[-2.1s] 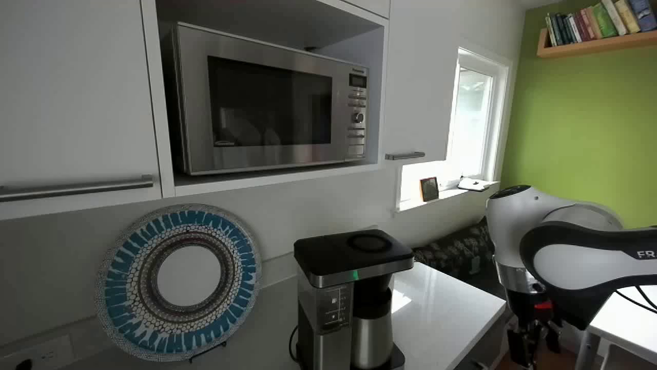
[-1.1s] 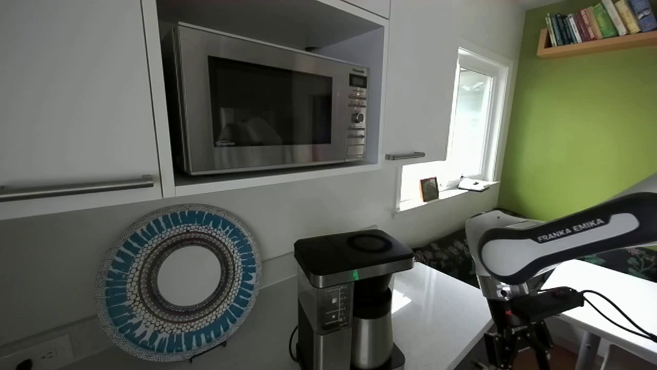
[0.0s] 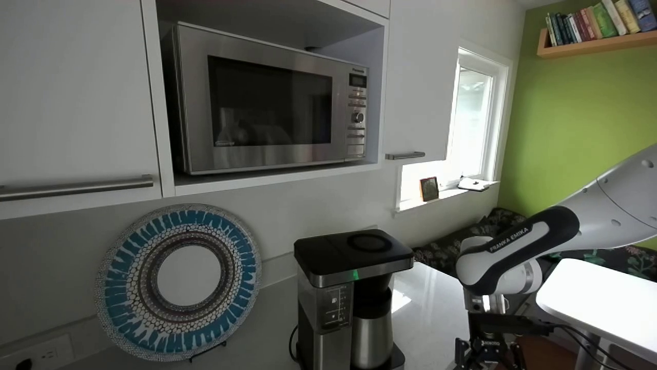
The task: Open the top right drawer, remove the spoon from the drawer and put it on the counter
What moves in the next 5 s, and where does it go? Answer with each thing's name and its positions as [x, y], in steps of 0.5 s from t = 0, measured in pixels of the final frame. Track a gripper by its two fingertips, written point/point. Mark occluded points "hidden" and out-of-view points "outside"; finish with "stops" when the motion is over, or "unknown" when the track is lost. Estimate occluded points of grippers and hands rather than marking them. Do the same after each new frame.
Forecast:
white cutlery drawer: [483, 348] [483, 348] [483, 348] [483, 348] [483, 348] [483, 348] [487, 351] [497, 355] [506, 359] stops

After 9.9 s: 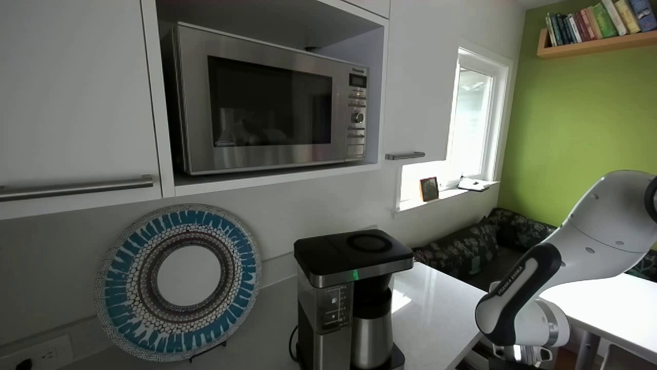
gripper: outside outside outside outside [517, 369]/outside [498, 369]/outside outside outside outside outside outside

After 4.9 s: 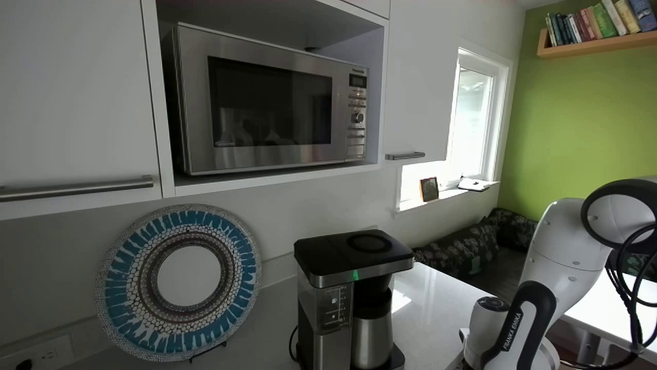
metal spoon: hidden hidden hidden hidden hidden hidden hidden [516, 365] [521, 350] [516, 333] [491, 320]
gripper: outside outside outside outside outside outside outside outside [526, 364]/[525, 365] [514, 322]/[513, 323] [484, 292]/[483, 292]

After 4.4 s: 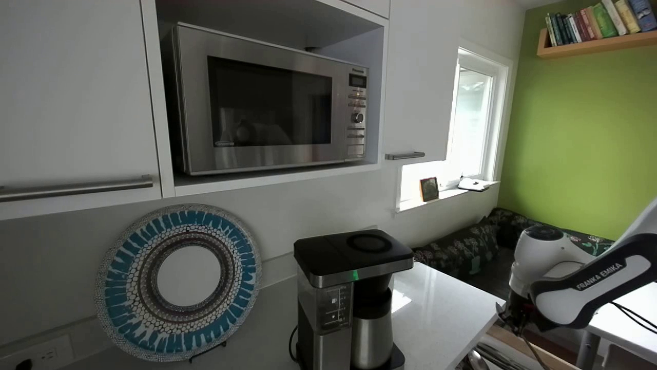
metal spoon: [520, 335] [496, 323] [471, 311] [447, 300] [443, 309] [441, 312] stops
gripper: [517, 333]/[516, 333] [492, 297]/[491, 298] [459, 288]/[459, 289] [445, 300]/[444, 301] [441, 309]/[440, 310] [439, 311]/[438, 312] [437, 313]/[437, 314] [437, 316]/[436, 318] [438, 311]/[431, 322] [451, 302]/[439, 317] [482, 291]/[468, 303]

